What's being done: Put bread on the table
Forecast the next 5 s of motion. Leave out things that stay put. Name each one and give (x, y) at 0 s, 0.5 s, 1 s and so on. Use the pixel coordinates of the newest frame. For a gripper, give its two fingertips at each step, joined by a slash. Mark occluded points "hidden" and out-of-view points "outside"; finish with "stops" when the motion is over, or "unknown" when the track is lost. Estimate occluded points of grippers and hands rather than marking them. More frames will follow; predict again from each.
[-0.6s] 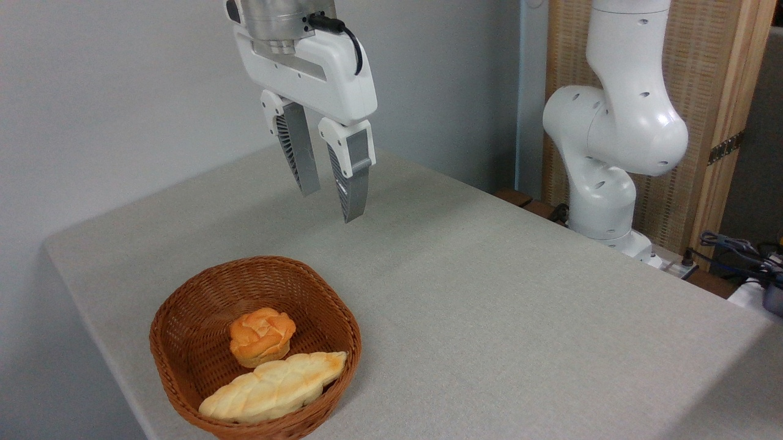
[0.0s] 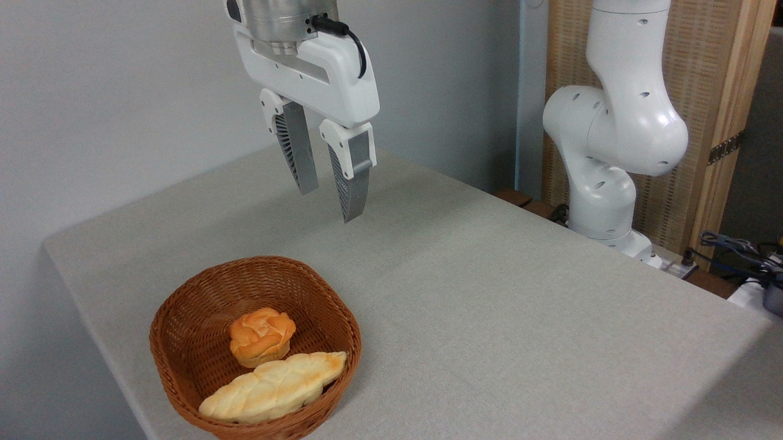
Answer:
round orange bread roll: (262, 337) (262, 337) (262, 337) (262, 337) (262, 337) (261, 337) (261, 337) (262, 316) (279, 247) (336, 222) (366, 242)
robot gripper: (308, 192)/(352, 220) (273, 237)/(316, 266) (237, 282)/(279, 313) (240, 303)/(281, 334) (241, 312)/(280, 343) (243, 317)/(278, 346) (247, 320)/(275, 345) (248, 299)/(276, 322) (267, 227)/(292, 249) (326, 207)/(345, 227) (354, 219)/(372, 241)

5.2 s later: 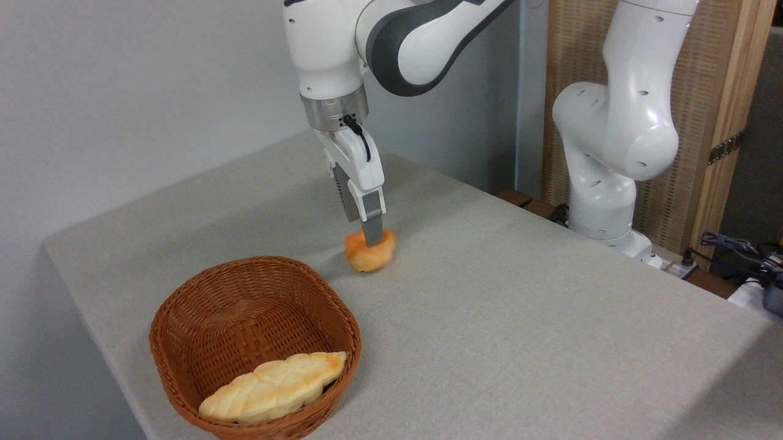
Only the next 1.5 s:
robot gripper: (355, 220)/(374, 244) (349, 215)/(369, 242) (292, 176)/(318, 203) (270, 164)/(306, 192)

